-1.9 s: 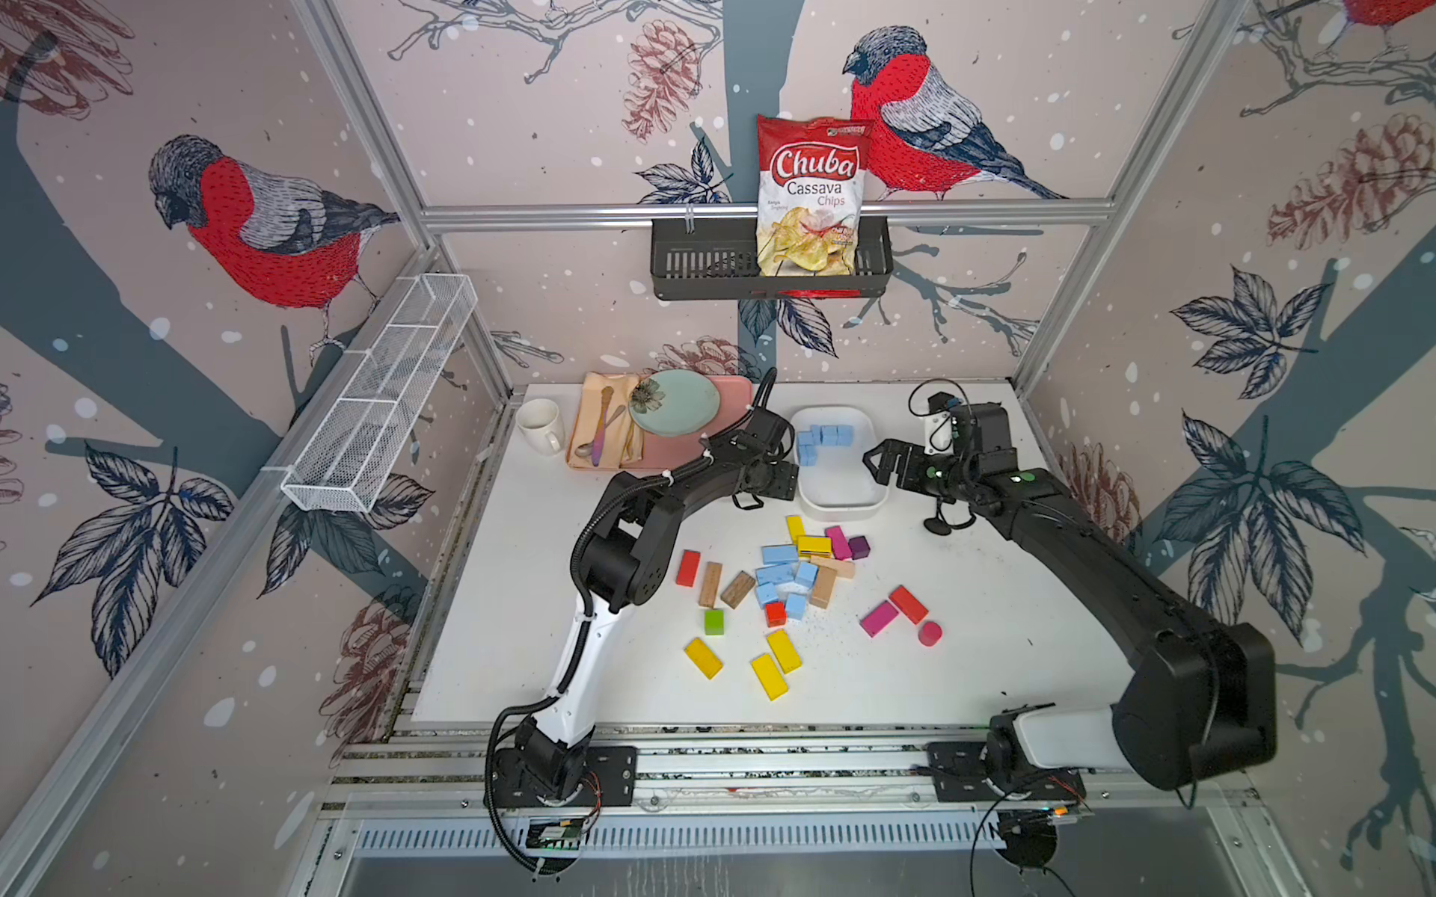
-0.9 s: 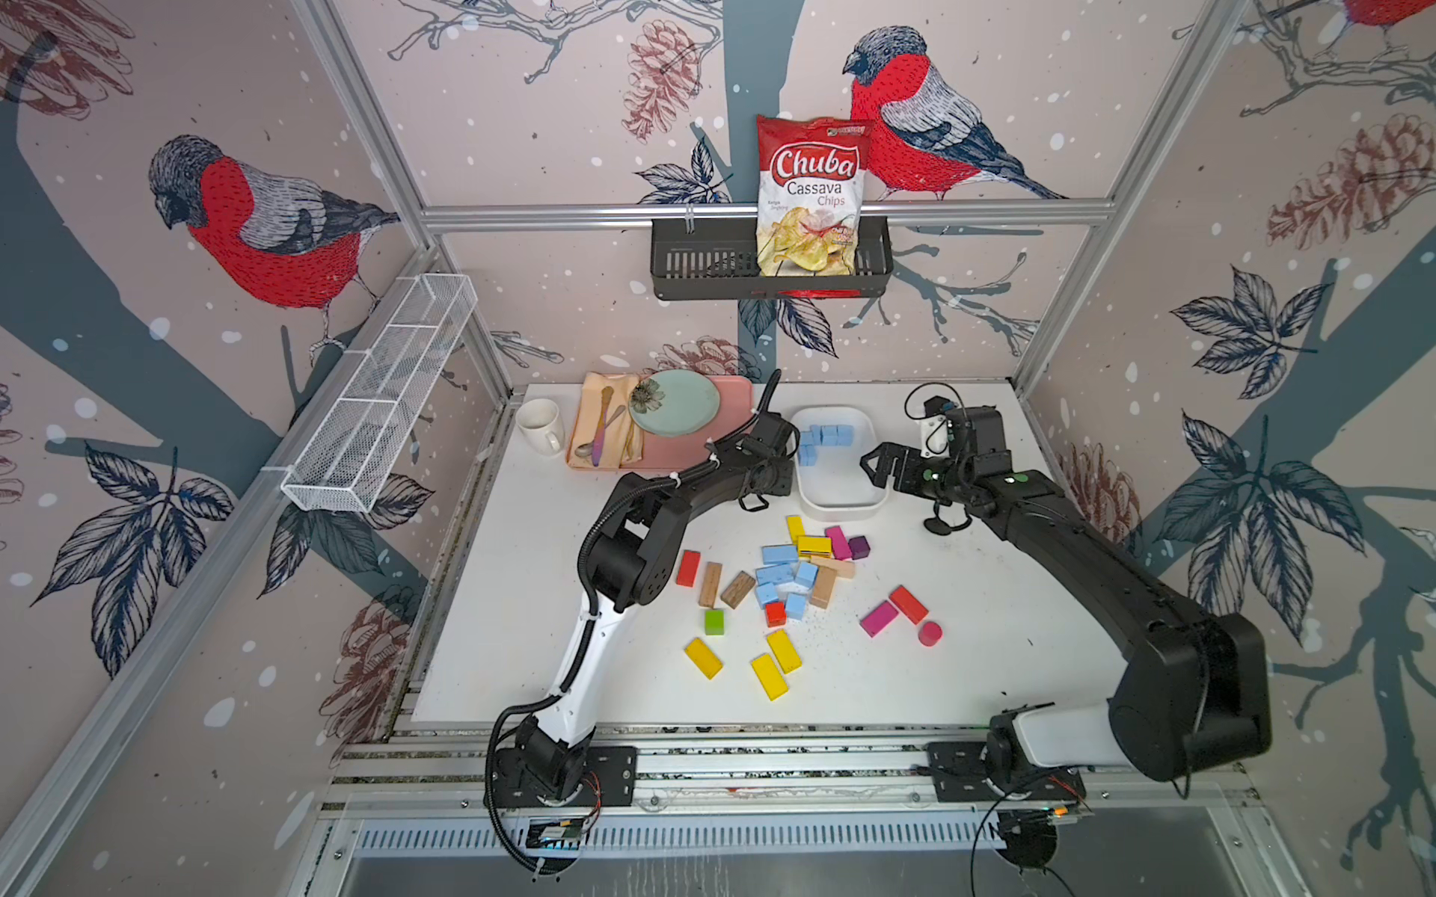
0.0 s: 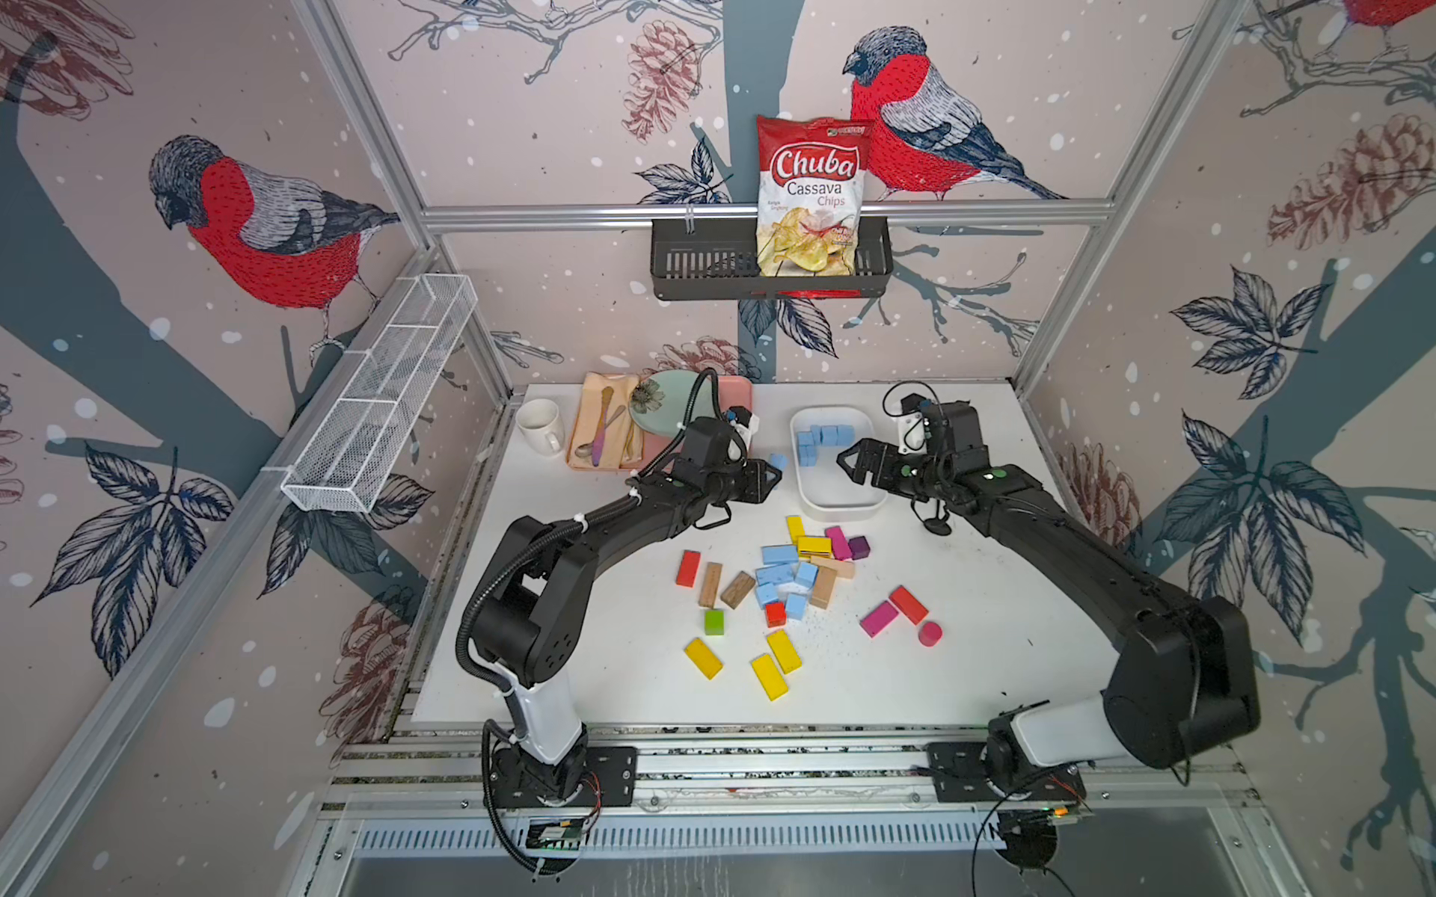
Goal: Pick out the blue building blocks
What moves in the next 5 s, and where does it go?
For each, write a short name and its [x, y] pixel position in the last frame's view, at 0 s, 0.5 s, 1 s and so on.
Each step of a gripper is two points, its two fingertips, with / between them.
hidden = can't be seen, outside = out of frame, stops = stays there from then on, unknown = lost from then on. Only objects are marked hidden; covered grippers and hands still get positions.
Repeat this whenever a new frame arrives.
long light blue block: [772, 471] [782, 470] [792, 469] [802, 458] [823, 451] [830, 472] [818, 481] [808, 482] stops
robot's left gripper: [768, 474]/[780, 475] [781, 470]/[794, 475] [784, 471]/[797, 476] [781, 470]/[798, 476] [751, 462]/[793, 482] [725, 468]/[770, 489] [722, 472]/[767, 494] [721, 476]/[765, 498] [713, 469]/[759, 490] stops
robot's right gripper: [838, 458]/[879, 471] [800, 454]/[823, 461] [791, 456]/[800, 459] [788, 453]/[795, 456] [827, 429]/[835, 431] [828, 464]/[835, 465] [810, 475]/[817, 476] [798, 475]/[814, 477] [804, 447]/[832, 453] [838, 420]/[887, 432] [862, 451]/[913, 456]

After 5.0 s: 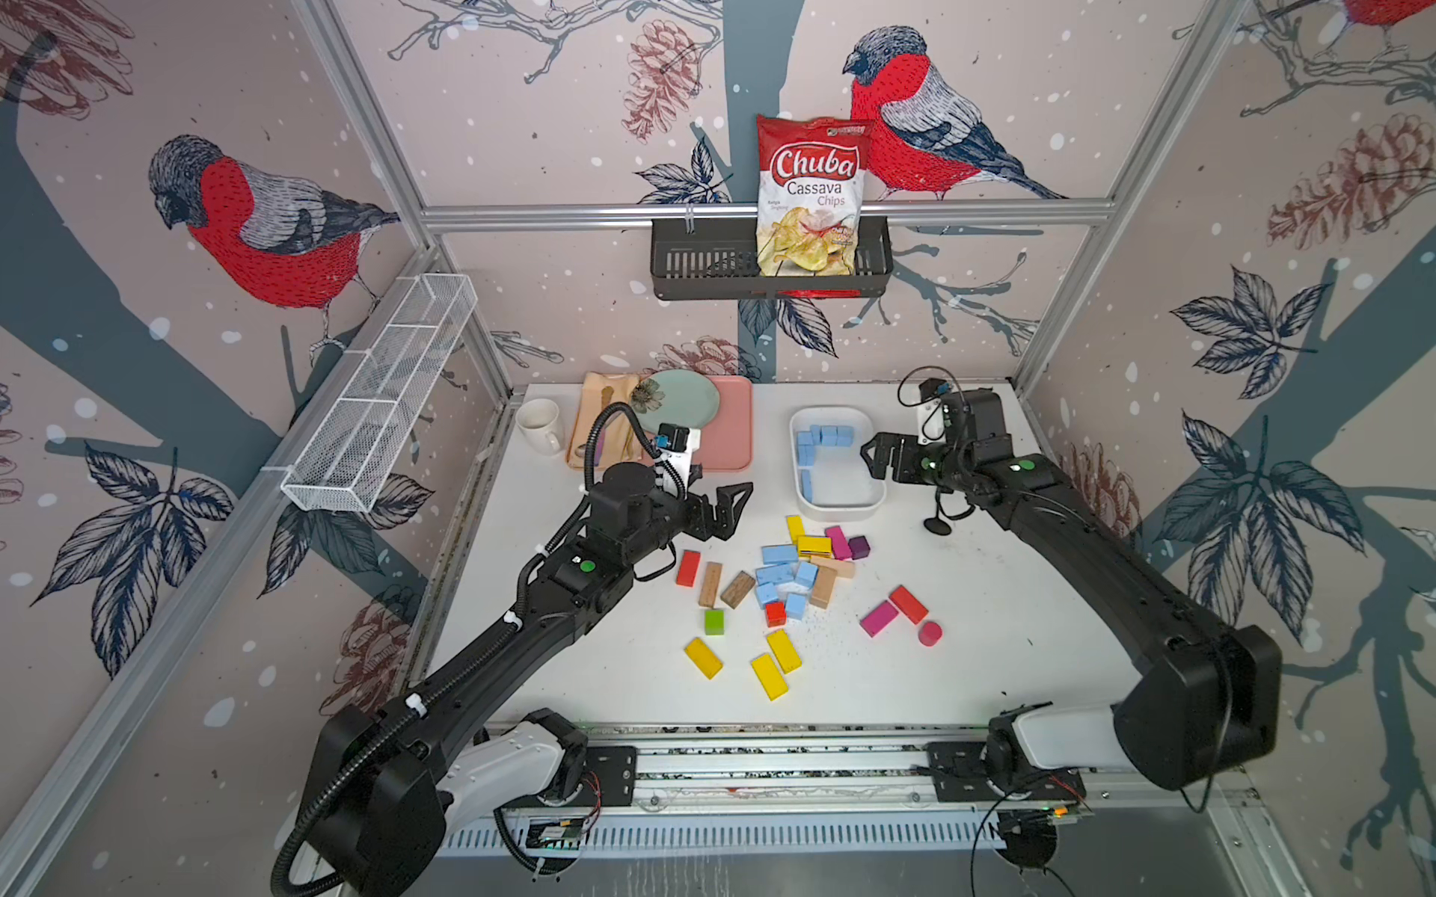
robot's left gripper: [702, 469]/[751, 486] [720, 512]/[765, 532] [733, 557]/[777, 576] [740, 585]/[782, 597] [751, 592]/[785, 598] [760, 592]/[788, 597] [757, 592]/[779, 597] [761, 588]/[774, 590] [772, 505]/[789, 506] [822, 447]/[839, 449] [832, 434]/[848, 435]
robot's right gripper: [862, 451]/[913, 456] [833, 519]/[878, 498] [822, 572]/[857, 527] [821, 584]/[852, 535] [821, 593]/[850, 541] [822, 595]/[850, 542] [821, 596]/[849, 543] [821, 597]/[848, 544] [825, 554]/[867, 511] [884, 496]/[941, 492] [895, 492]/[952, 492]

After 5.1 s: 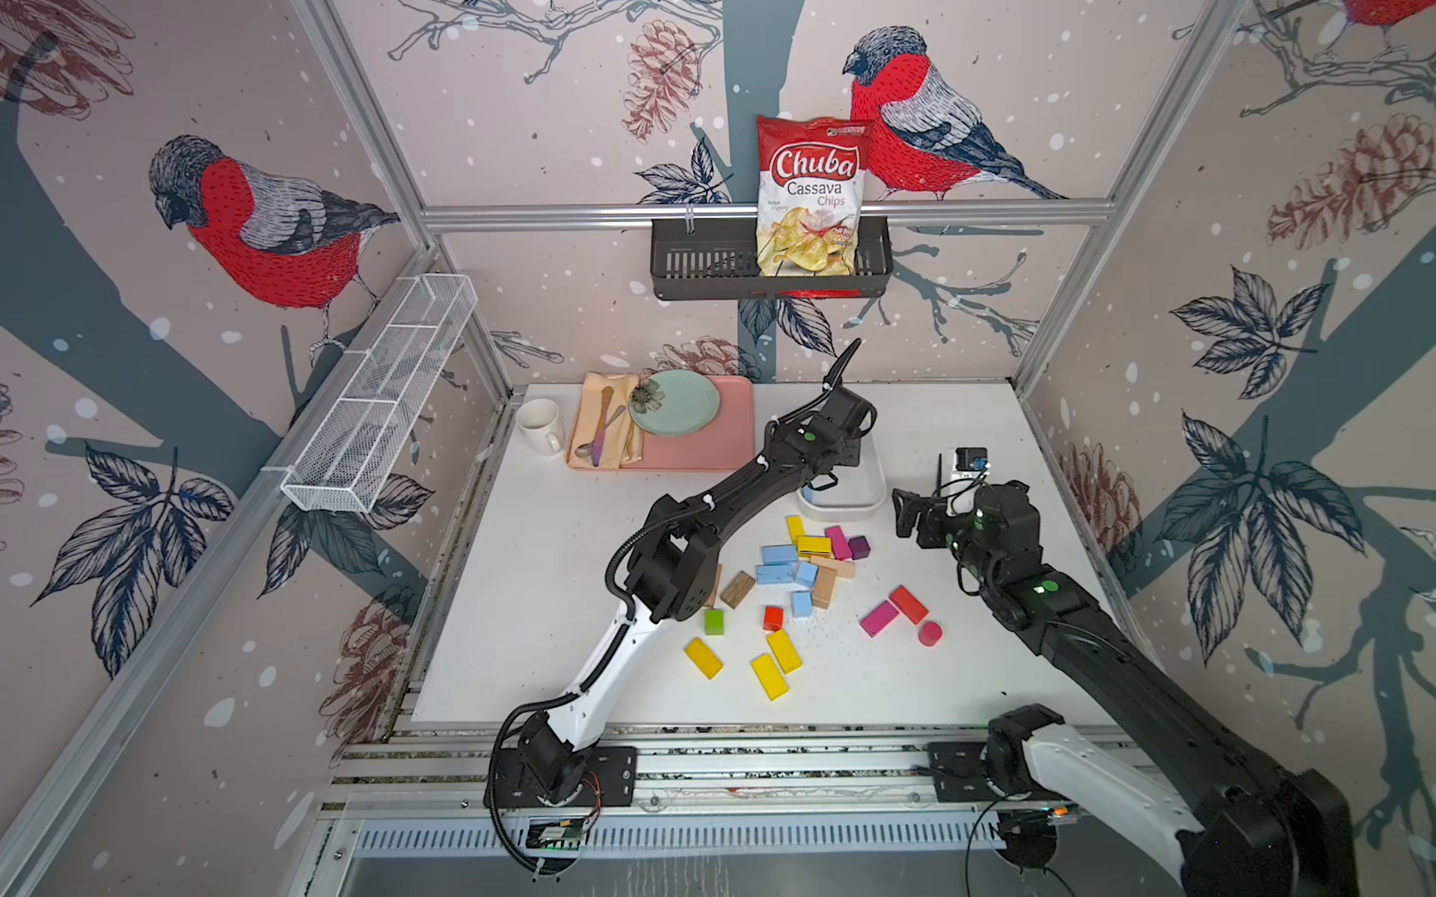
robot's left gripper: [830, 439]/[845, 440] [826, 446]/[842, 447] [821, 452]/[846, 453] [817, 427]/[866, 430] [775, 432]/[829, 446] [743, 463]/[796, 484] [738, 470]/[791, 492] stops
robot's right gripper: [896, 492]/[952, 492] [896, 495]/[953, 494] [897, 498]/[955, 497] [894, 494]/[950, 493] [870, 461]/[920, 467] [829, 447]/[873, 460] [810, 443]/[850, 462] [803, 437]/[839, 461] [797, 429]/[831, 453] stops

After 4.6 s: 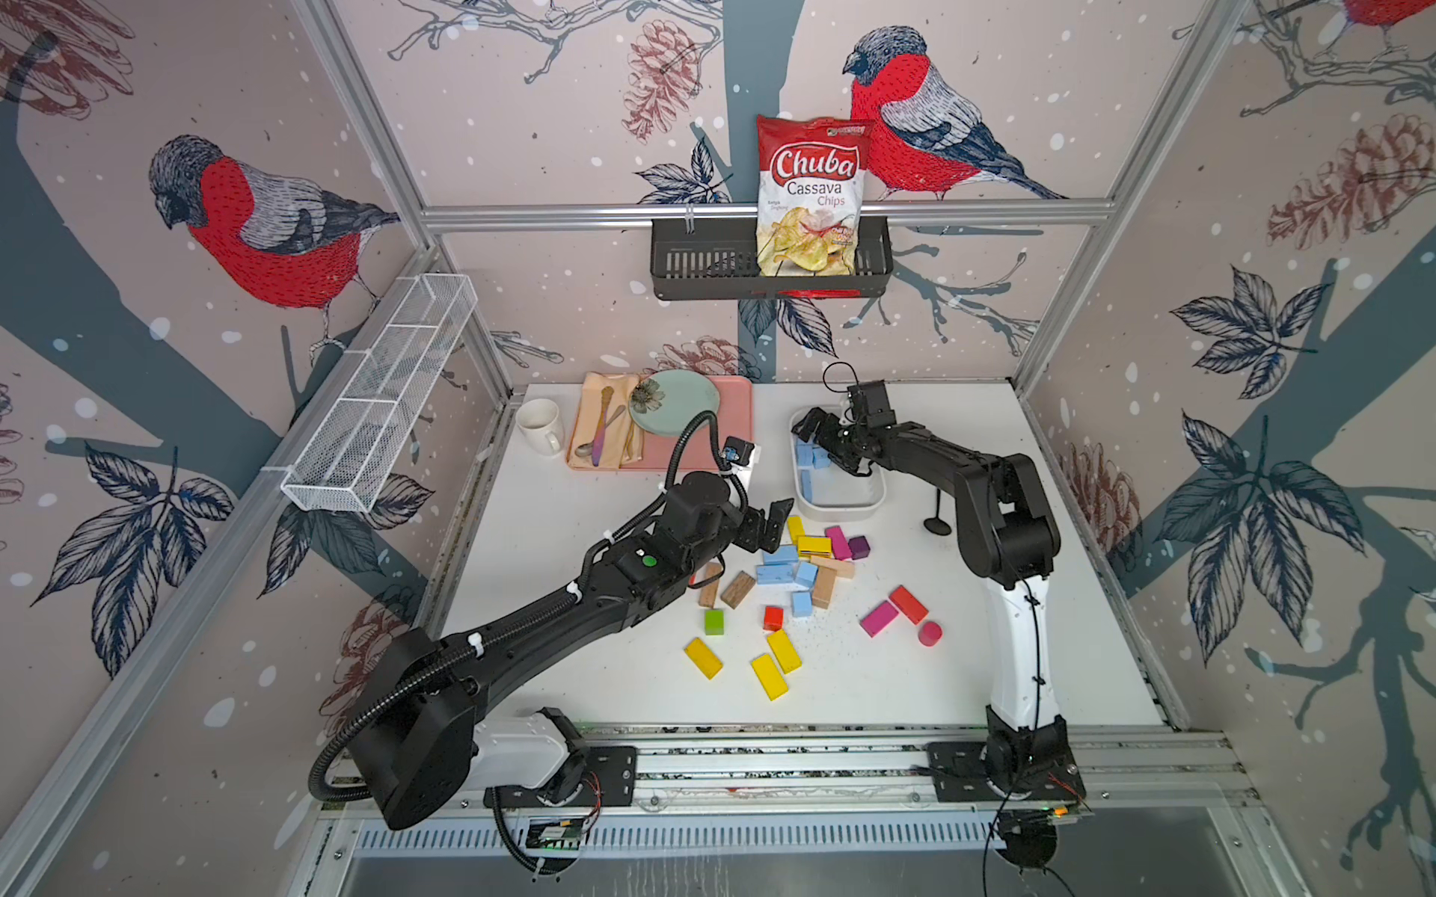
robot's left gripper: [739, 479]/[791, 502] [738, 481]/[790, 501] [737, 492]/[788, 511] [746, 526]/[796, 544] [754, 542]/[804, 555] [752, 549]/[798, 559] stops
robot's right gripper: [793, 429]/[826, 453] [797, 418]/[829, 445] [820, 394]/[859, 413] [857, 454]/[908, 460] [862, 476]/[913, 480] [860, 478]/[911, 481] [858, 479]/[909, 482] stops

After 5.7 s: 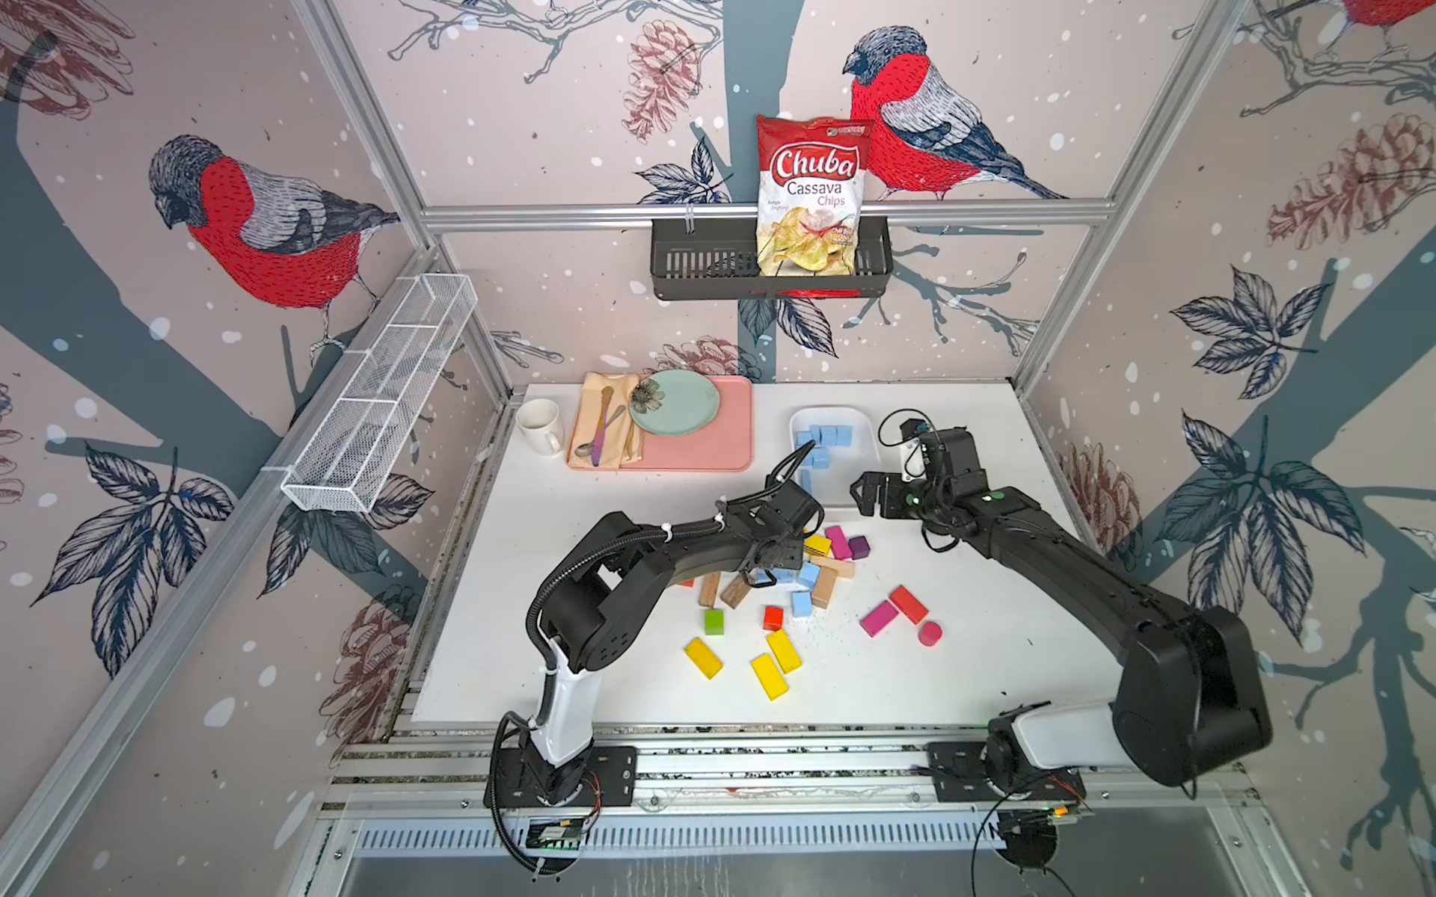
long light blue block: hidden hidden hidden hidden hidden hidden hidden hidden hidden [812, 482] [839, 450]
robot's left gripper: [760, 545]/[792, 548] [755, 547]/[792, 551] [758, 549]/[790, 552] [760, 528]/[792, 531] [763, 499]/[793, 497] [775, 488]/[803, 481] [780, 491]/[807, 481] [784, 492]/[810, 480] [781, 494]/[805, 481] [780, 490]/[812, 473] [748, 464]/[795, 455]
robot's right gripper: [852, 490]/[901, 492] [850, 491]/[899, 493] [849, 490]/[898, 492] [847, 490]/[895, 492] [828, 505]/[872, 505] [795, 519]/[828, 520] [795, 506]/[814, 511] [791, 497]/[802, 502] [789, 493]/[794, 495] [796, 483]/[802, 486] [849, 436]/[856, 438]

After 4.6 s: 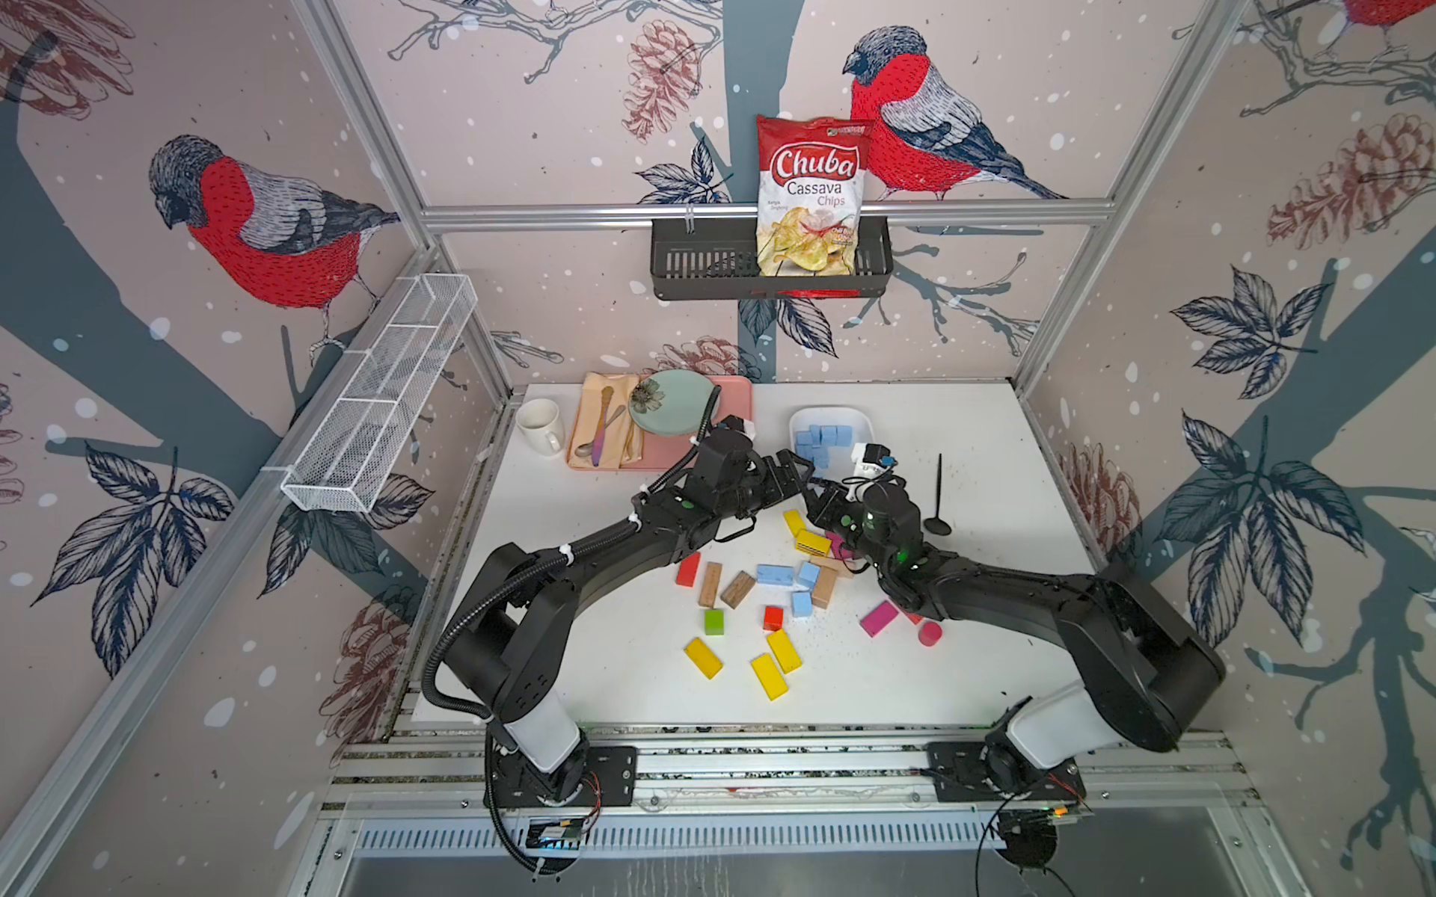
long light blue block: [812, 482] [846, 442] [838, 466] [825, 480] stops
robot's left gripper: [776, 486]/[812, 466] [742, 465]/[790, 460] [732, 472]/[782, 478] [730, 478]/[780, 483] [728, 480]/[778, 486] [723, 481]/[773, 486] [718, 483]/[769, 488] [721, 485]/[771, 491] [727, 493]/[775, 505] [721, 497]/[770, 510] [709, 498]/[760, 509]
robot's right gripper: [802, 479]/[808, 481] [858, 435]/[865, 436] [844, 467]/[851, 467] [821, 484]/[828, 483] [811, 485]/[828, 483] [820, 462]/[850, 456] [855, 441]/[907, 436] [924, 451]/[981, 461] [869, 508]/[923, 510] [814, 576]/[864, 569] [786, 607]/[818, 603]

